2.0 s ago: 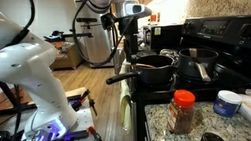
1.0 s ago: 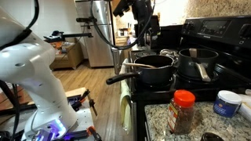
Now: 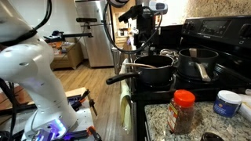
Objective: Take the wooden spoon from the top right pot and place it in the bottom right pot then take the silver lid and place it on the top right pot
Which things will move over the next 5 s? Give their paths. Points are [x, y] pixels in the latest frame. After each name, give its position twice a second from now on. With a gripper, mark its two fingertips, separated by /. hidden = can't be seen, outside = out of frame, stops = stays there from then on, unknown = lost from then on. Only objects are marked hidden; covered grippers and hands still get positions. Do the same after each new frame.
wooden spoon: [195, 60] [195, 60] [195, 60] [195, 60] [195, 60] [195, 60] [195, 60] [195, 60] [196, 60] [200, 59] [205, 49]
gripper: [150, 56]/[139, 55] [152, 57]/[141, 56] [171, 42]/[157, 44] [189, 27]/[171, 34] [198, 27]/[176, 33] [200, 38]/[177, 40] [204, 45]/[182, 46] [213, 51]/[189, 52] [211, 55]/[193, 56] [204, 56]/[195, 56] [209, 43]/[200, 44]

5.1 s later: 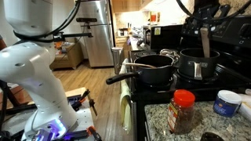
wooden spoon: [206, 47] [197, 59] [197, 60] [197, 60] [197, 60] [197, 60] [197, 60] [197, 59] [197, 59] [197, 50] [197, 39]
gripper: [210, 39]/[201, 41] [214, 13]/[204, 17] [212, 14]/[198, 19] [210, 24]/[186, 31] [202, 43]/[179, 44] [201, 49]/[178, 48] [201, 53]/[182, 52] [198, 53]/[190, 52] [198, 52]/[192, 52] [207, 35]/[199, 35] [202, 22]/[194, 24]

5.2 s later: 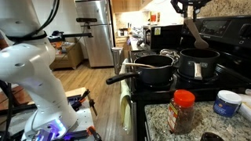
wooden spoon: [196, 35] [178, 36] [163, 38] [153, 43] [147, 47] [149, 54] [152, 58] [152, 65] [151, 68] stops
gripper: [194, 22]/[187, 24] [171, 25]/[165, 26] [152, 27]/[147, 28] [139, 35]/[135, 36] [136, 39]/[131, 40] [139, 46]/[134, 46] [147, 51]/[142, 51] [152, 54]/[146, 54] [161, 52]/[147, 51] [179, 30]/[158, 33] [185, 23]/[165, 28]

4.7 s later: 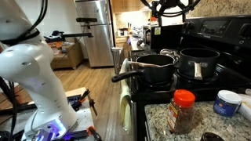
gripper: [183, 23]/[162, 27] [184, 26]/[165, 30] [186, 27]/[167, 31] [188, 32]/[171, 35] [181, 44]/[168, 45] [175, 47]/[164, 46] [178, 49]/[166, 49] [179, 52]/[168, 52] [180, 52]/[169, 52] [181, 54]/[171, 54] [178, 55]/[173, 55]

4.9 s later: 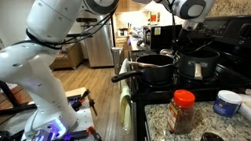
silver lid: [170, 54] [171, 54] [171, 54] [172, 51] [174, 47] [176, 41] [189, 36] [197, 39] [196, 44] [198, 48] [201, 50]
gripper: [178, 55]/[173, 55] [176, 55]/[174, 55] [177, 54]/[174, 54] [179, 48]/[176, 48] [178, 45]/[176, 45] [179, 38]/[177, 38] [195, 29]/[191, 30] [202, 34]/[198, 35] [201, 39]/[197, 40] [202, 43]/[197, 44] [205, 44]/[200, 45]

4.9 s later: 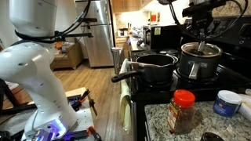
gripper: [205, 44]/[201, 45] [203, 46]/[198, 46] [203, 46]/[199, 46] [205, 46]/[201, 47] [206, 46]/[202, 47] [205, 46]/[201, 47] [205, 47]/[200, 48] [208, 42]/[194, 45] [199, 32]/[181, 36] [177, 40]/[161, 40] [160, 34]/[145, 32]

